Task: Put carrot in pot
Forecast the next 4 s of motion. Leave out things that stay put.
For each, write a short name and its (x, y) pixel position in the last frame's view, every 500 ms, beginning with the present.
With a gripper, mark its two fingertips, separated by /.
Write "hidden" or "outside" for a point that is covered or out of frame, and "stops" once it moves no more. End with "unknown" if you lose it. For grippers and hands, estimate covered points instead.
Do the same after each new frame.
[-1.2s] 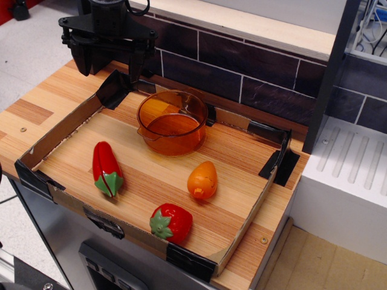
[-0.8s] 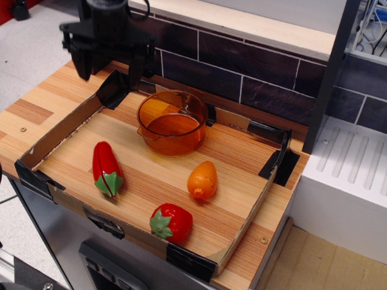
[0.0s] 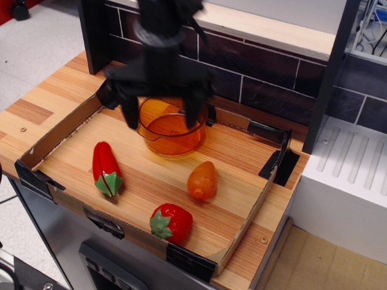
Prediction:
orange toy carrot: (203, 181) (203, 181) (203, 181) (205, 181) (204, 171) (199, 138) (186, 97) (182, 112) (189, 128)
black robot gripper: (132, 128)/(190, 127) (151, 154)/(207, 155) (170, 179)/(223, 183) (181, 191)/(228, 197) (183, 184)/(224, 190) (178, 153)/(218, 155) (166, 112)/(203, 112) (156, 114)/(197, 114) (156, 117)/(202, 118)

